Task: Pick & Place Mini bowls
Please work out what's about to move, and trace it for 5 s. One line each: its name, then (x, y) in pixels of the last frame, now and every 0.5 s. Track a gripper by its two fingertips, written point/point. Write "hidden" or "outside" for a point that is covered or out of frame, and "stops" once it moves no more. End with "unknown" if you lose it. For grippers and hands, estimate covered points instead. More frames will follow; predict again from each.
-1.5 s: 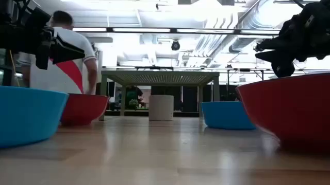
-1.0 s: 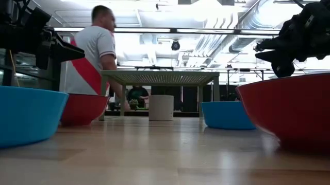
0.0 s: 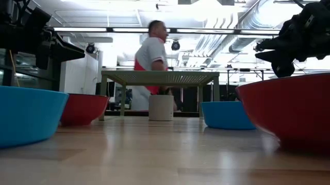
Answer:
robot's right gripper: (259, 48)/(256, 56) (259, 48)/(256, 56) (259, 48)/(256, 56) (259, 48)/(256, 56) (259, 48)/(256, 56) (259, 48)/(256, 56) (259, 53)/(258, 60) (255, 74)/(261, 78) (258, 87)/(265, 90) (271, 100)/(279, 101) (274, 110)/(281, 109)

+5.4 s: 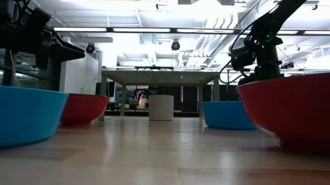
blue mini bowl: hidden hidden hidden (249, 94) (242, 66) (222, 54) (202, 58) (191, 63) (189, 65) (188, 67) (187, 68)
robot's right gripper: (274, 111)/(282, 110) (278, 110)/(278, 110) (276, 105)/(276, 105) (269, 93)/(269, 93) (260, 65)/(260, 65) (235, 54)/(235, 54) (214, 58)/(214, 58) (204, 65)/(204, 65) (203, 66)/(203, 66) (203, 66)/(203, 66) (201, 64)/(204, 66)

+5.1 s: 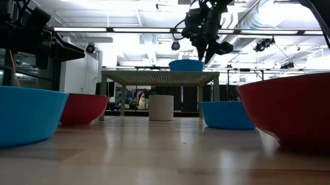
blue mini bowl: (231, 115) (231, 115) (231, 115) (231, 115) (231, 115) (231, 115) (231, 115) (231, 115) (230, 115) (229, 115) (226, 102)
robot's right gripper: (201, 62)/(205, 64) (219, 58)/(223, 58) (221, 55)/(225, 56) (259, 61)/(263, 63) (264, 83)/(267, 86) (264, 92)/(268, 96) (263, 91)/(256, 95) (261, 102)/(252, 104) (260, 104)/(250, 105) (259, 109)/(249, 109) (257, 112)/(251, 112)

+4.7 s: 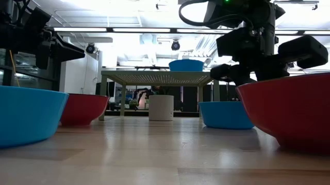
blue mini bowl: (229, 115) (224, 93) (218, 71) (213, 49) (200, 38) (193, 43) (188, 52) (186, 57) (186, 62) (186, 66) (186, 66)
robot's right gripper: (259, 112)/(249, 112) (255, 113)/(254, 113) (254, 90)/(254, 90) (228, 41)/(228, 41) (207, 30)/(207, 30) (197, 40)/(197, 40) (188, 49)/(188, 49) (187, 54)/(187, 54) (187, 58)/(187, 58) (188, 53)/(188, 54) (220, 43)/(224, 46)

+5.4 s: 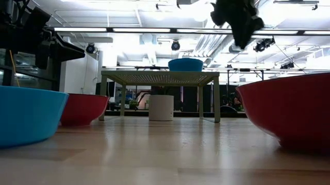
robot's right gripper: (240, 47)/(244, 50) (296, 79)/(305, 80) (320, 105)/outside (308, 96)/(318, 98) (309, 96)/(319, 96) (301, 95)/(312, 96) (290, 94)/(300, 97) (273, 83)/(280, 88) (273, 93)/(282, 95) (269, 106)/(279, 107) (276, 116)/(283, 116)

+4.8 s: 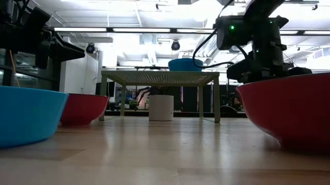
red mini bowl: hidden hidden (286, 82) (253, 57) (224, 46) (220, 46) (219, 45) (212, 41) (206, 38) (191, 25) (180, 14)
robot's left gripper: (84, 51)/(85, 55) (84, 51)/(85, 55) (84, 51)/(85, 55) (84, 51)/(85, 55) (84, 51)/(85, 55) (84, 51)/(85, 55) (84, 52)/(85, 55) (84, 51)/(85, 49) (88, 41)/(88, 36) (111, 10)/(110, 9) (126, 1)/(123, 3)
robot's right gripper: (270, 114)/(280, 114) (288, 114)/(289, 114) (278, 89)/(278, 89) (263, 54)/(263, 54) (232, 48)/(232, 48) (232, 49)/(232, 49) (232, 49)/(232, 49) (231, 50)/(231, 50) (222, 42)/(222, 42) (201, 31)/(201, 31) (194, 19)/(194, 19)

